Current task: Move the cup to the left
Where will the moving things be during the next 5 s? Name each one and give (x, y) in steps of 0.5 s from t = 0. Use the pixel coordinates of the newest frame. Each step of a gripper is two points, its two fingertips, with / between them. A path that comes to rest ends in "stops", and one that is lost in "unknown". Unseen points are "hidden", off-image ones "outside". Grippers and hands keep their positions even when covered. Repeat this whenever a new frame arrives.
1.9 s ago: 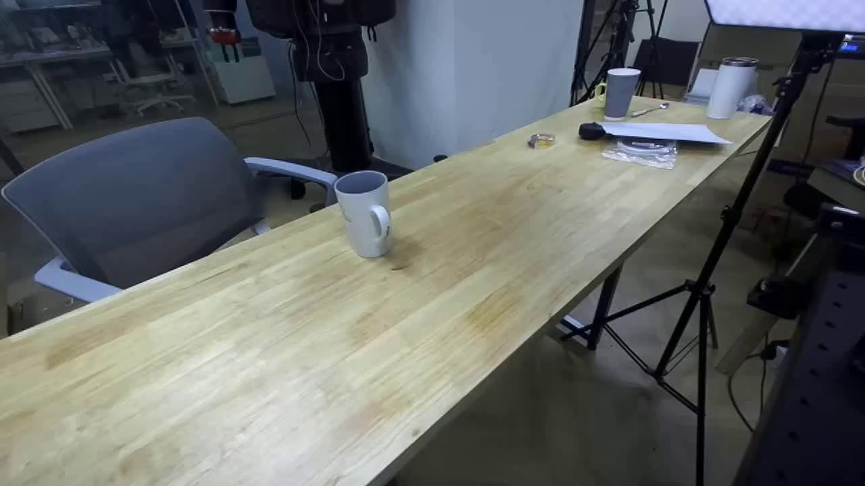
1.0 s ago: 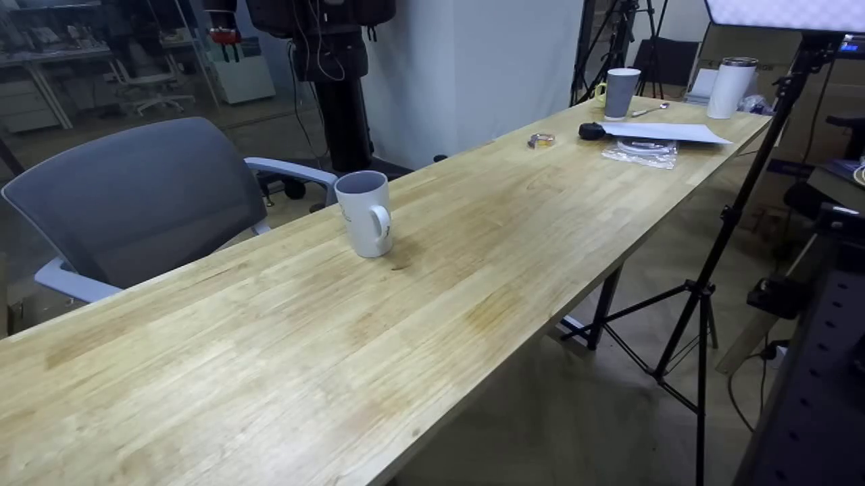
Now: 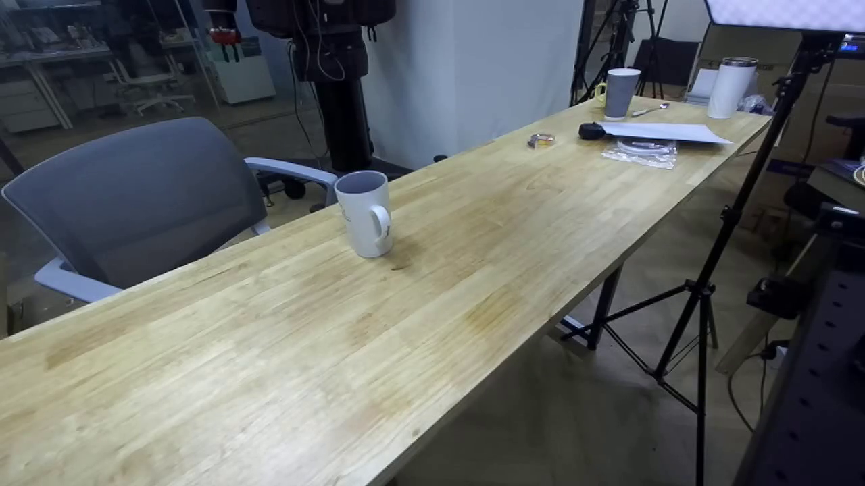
gripper: outside outside outside outside (449, 11)/(393, 18) (405, 38)/(351, 47) (398, 68)/(347, 79) (406, 95)/(358, 107) (406, 107)/(358, 120) (410, 124)/(363, 138) (416, 143)/(371, 159)

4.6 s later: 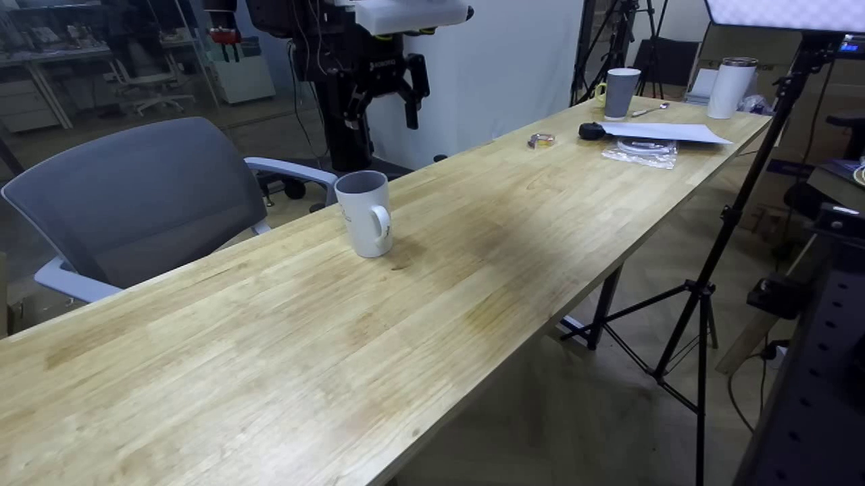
white mug with printed logo: (365, 215) (365, 215) (365, 215) (365, 215) (365, 215) (365, 215) (366, 215) (370, 213) (378, 205) (380, 189) (358, 140)
gripper: (411, 129)/(365, 143) (416, 145)/(371, 162) (411, 153)/(367, 170) (410, 160)/(367, 177) (413, 162)/(370, 179) (415, 170)/(372, 187) (413, 177)/(376, 193) (403, 185)/(387, 192) (398, 182)/(394, 184) (398, 163)/(394, 164) (380, 109)/(376, 110)

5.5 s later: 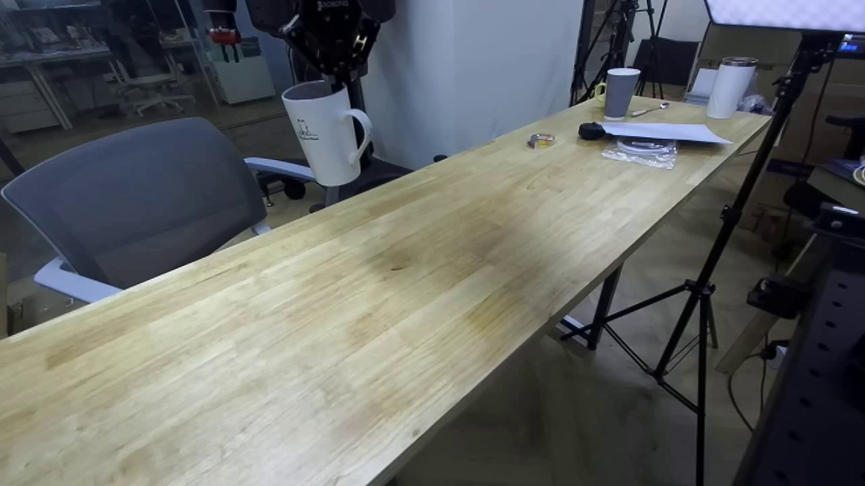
white mug with printed logo: (326, 134) (305, 157) (280, 188) (253, 221) (222, 247) (201, 264) (206, 280) (239, 297) (250, 296) stops
gripper: (347, 99)/(342, 100) (328, 120)/(322, 122) (304, 148)/(298, 149) (280, 177)/(273, 179) (244, 199)/(237, 202) (226, 215)/(219, 218) (226, 233)/(220, 237) (258, 253)/(252, 256) (269, 254)/(264, 258) (291, 228)/(261, 250) (280, 179)/(226, 211)

